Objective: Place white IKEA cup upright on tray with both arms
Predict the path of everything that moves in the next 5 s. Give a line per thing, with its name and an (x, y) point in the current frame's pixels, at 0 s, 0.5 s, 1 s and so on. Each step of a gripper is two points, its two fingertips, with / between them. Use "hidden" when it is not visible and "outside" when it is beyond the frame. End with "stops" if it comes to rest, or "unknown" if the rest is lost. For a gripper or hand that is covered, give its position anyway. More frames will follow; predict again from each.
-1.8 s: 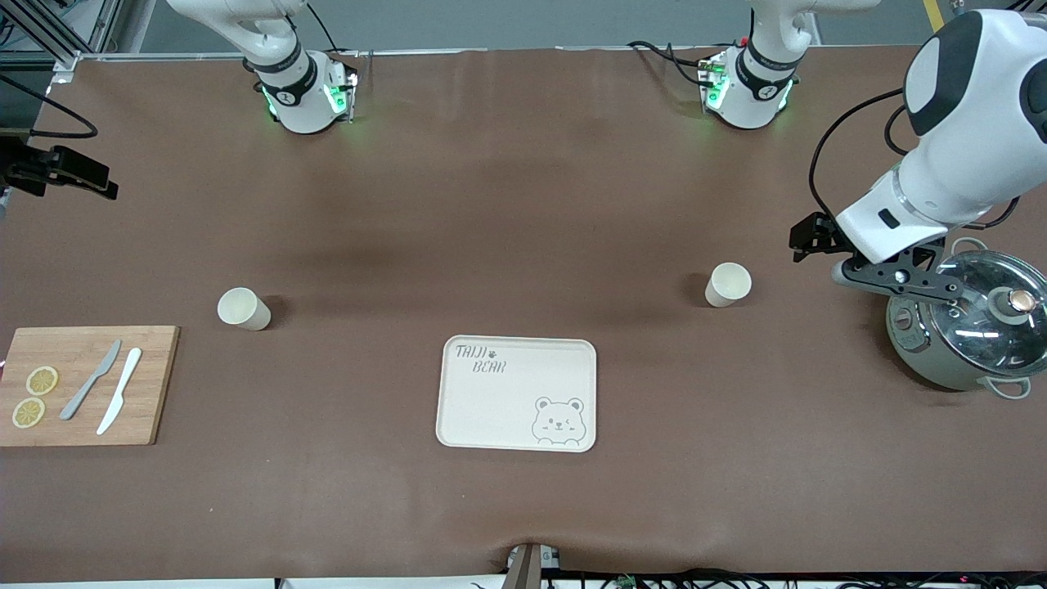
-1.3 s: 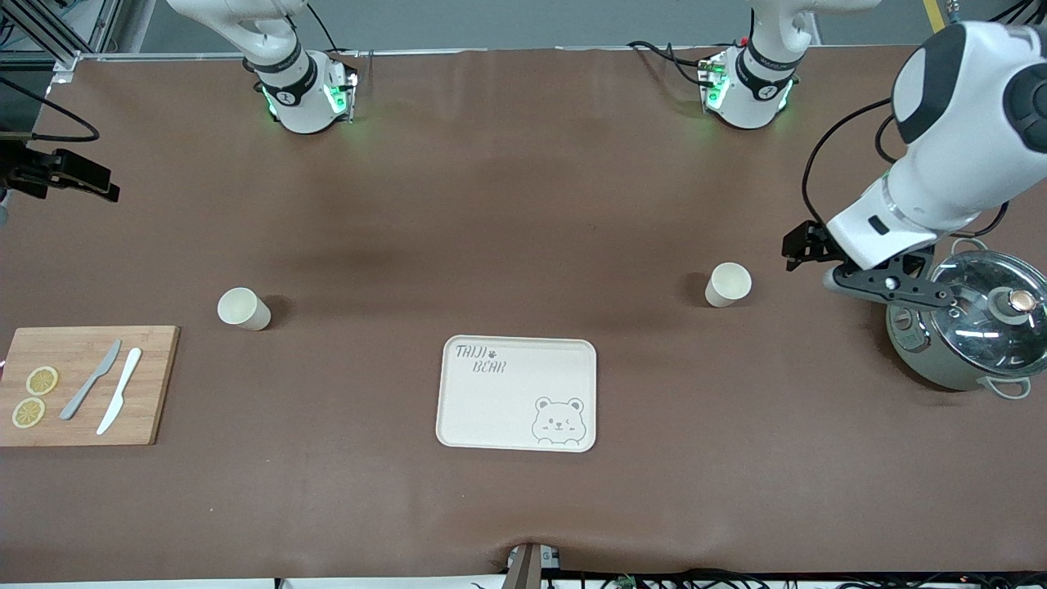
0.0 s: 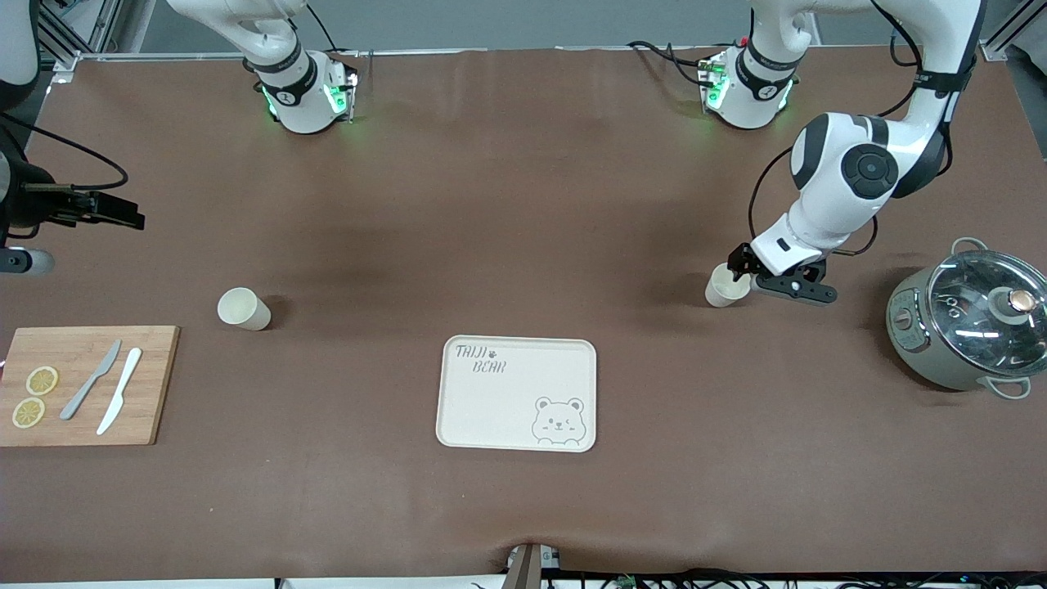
white cup: (728, 285) (728, 285) (728, 285) (731, 286) (723, 301) (705, 318) (672, 332) (634, 342) (595, 352) (573, 362) (569, 368)
robot's left gripper: (737, 278)/(783, 289) (734, 274)/(779, 283) (733, 280)/(775, 289) (743, 292)/(758, 295) (746, 303)/(747, 303) (723, 324)/(725, 324) (687, 340)/(688, 340) (646, 347)/(648, 347) (593, 348)/(595, 347) (589, 364)/(591, 364) (585, 372)/(587, 372)
robot's right gripper: (79, 220)/(141, 223) (100, 234)/(159, 236) (119, 248)/(176, 250) (121, 250)/(178, 252) (124, 251)/(180, 253) (118, 254)/(174, 256) (123, 254)/(178, 256) (132, 256)/(185, 258) (152, 275)/(202, 278) (172, 293)/(219, 296) (185, 299)/(230, 303)

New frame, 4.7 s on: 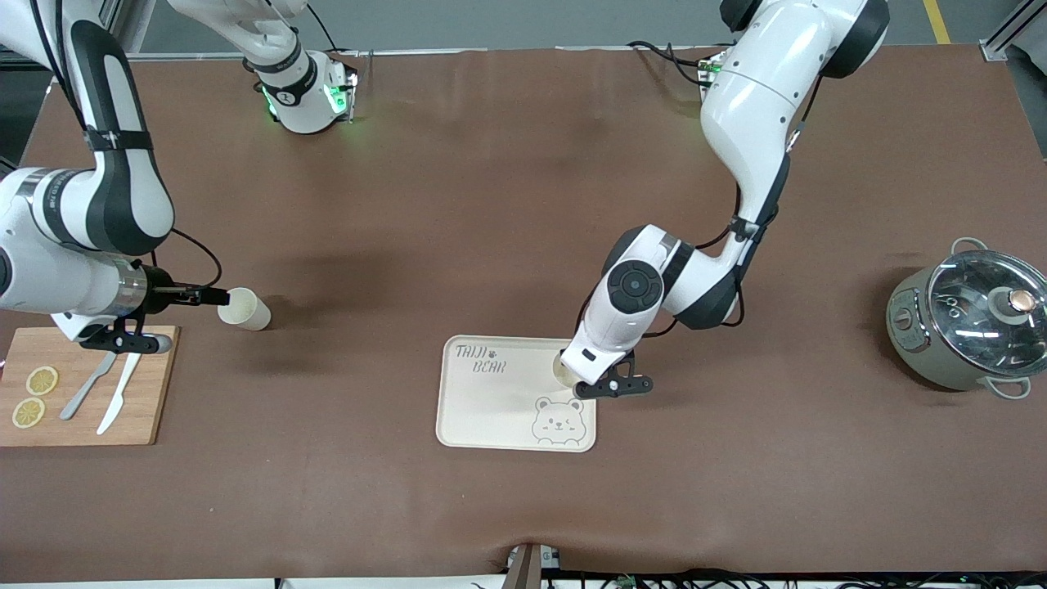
white cup: (244, 309) (244, 309) (244, 309) (244, 309) (247, 308) (248, 305) (253, 310) (296, 326) (350, 340) (407, 366) (441, 370)
robot's left gripper: (587, 369)/(589, 369) (583, 372)/(584, 372) (572, 374)/(593, 373) (558, 376)/(604, 374) (608, 379)/(659, 378) (724, 366)/(784, 370) (799, 350)/(861, 354) (804, 307)/(866, 310) (795, 271)/(855, 274) (788, 245)/(847, 249) (793, 237)/(852, 241)
robot's right gripper: (179, 295)/(225, 299) (182, 299)/(225, 304) (177, 296)/(220, 298) (200, 302)/(229, 303) (229, 306)/(234, 306) (231, 299)/(232, 299) (224, 307)/(225, 307) (282, 317)/(283, 318) (334, 329)/(335, 330) (400, 354)/(401, 355) (432, 353)/(433, 354)

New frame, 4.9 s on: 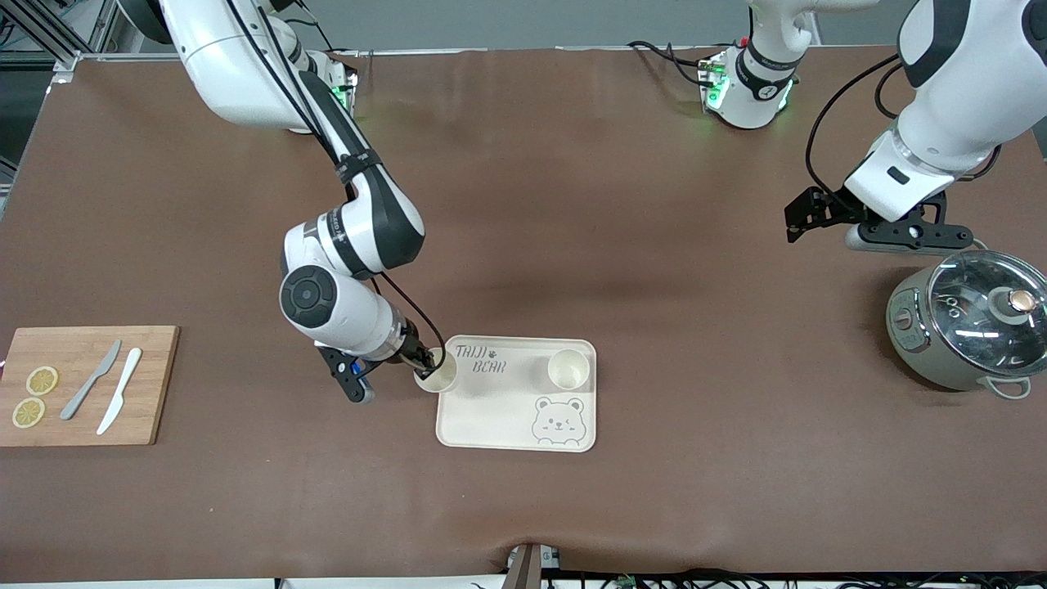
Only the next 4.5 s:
white cup: (435, 371) (463, 365) (473, 366) stops
robot's left gripper: (791, 238)/(851, 243) (800, 229)/(862, 233) (802, 227)/(865, 232) (799, 212)/(861, 217) (796, 206)/(858, 211) (793, 206)/(855, 212) (793, 208)/(854, 213) (793, 208)/(855, 213) (805, 211)/(869, 215) (805, 211)/(869, 216)
robot's right gripper: (427, 355)/(428, 356) (455, 350)/(456, 351) (464, 354)/(464, 355) (452, 348)/(466, 367) (425, 323)/(453, 361) (366, 302)/(398, 343) (266, 282)/(306, 320) (177, 267)/(227, 289) (147, 241)/(204, 251) (105, 234)/(166, 229)

